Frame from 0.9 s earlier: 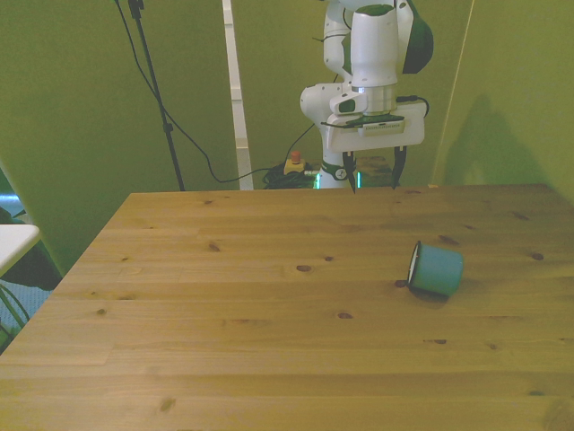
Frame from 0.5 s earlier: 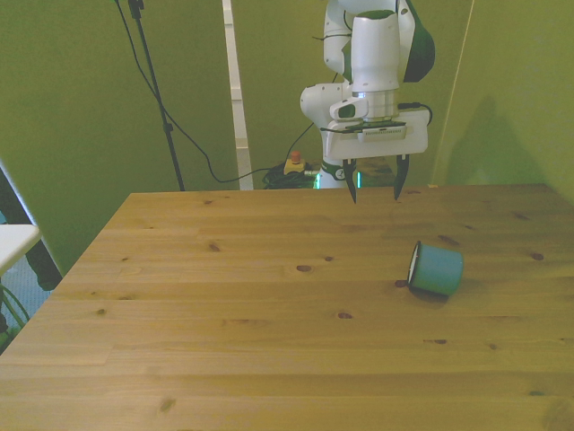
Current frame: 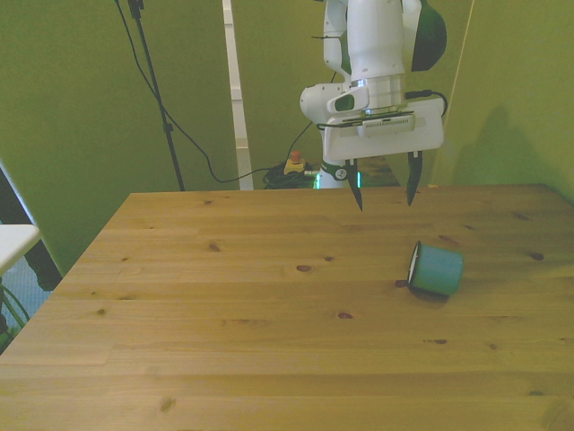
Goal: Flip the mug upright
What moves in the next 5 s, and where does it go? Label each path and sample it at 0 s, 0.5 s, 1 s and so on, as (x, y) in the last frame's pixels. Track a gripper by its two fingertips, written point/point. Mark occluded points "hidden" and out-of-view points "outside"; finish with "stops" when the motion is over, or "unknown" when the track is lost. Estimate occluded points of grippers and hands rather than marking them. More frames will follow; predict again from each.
teal enamel mug: (435, 269) (435, 269) (435, 269) (435, 269) (435, 269) (435, 269) (437, 270) (436, 270) (433, 263) (406, 238) (368, 229)
gripper: (365, 205)/(409, 200) (381, 228)/(426, 217) (392, 253)/(435, 238) (419, 263)/(458, 240) (434, 269)/(471, 242) (441, 271)/(477, 243) (443, 271)/(475, 246) (446, 267)/(466, 252) (451, 254)/(453, 253) (425, 215)/(425, 215) (387, 217)/(387, 217)

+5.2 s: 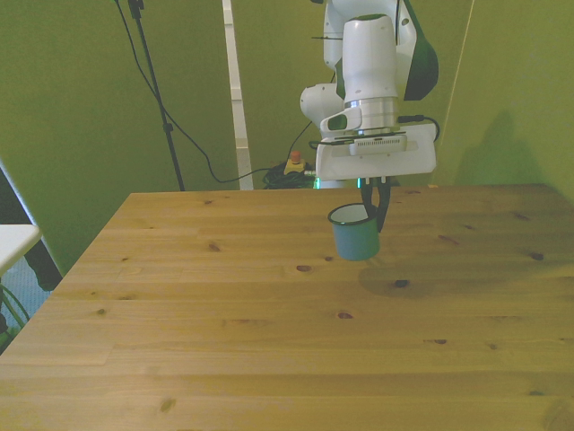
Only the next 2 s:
teal enamel mug: (354, 232) (327, 248) (328, 261) (336, 263) (335, 265)
gripper: (378, 225)/(378, 225) (351, 243)/(351, 243) (350, 258)/(351, 258) (359, 260)/(359, 260) (350, 248)/(362, 248)

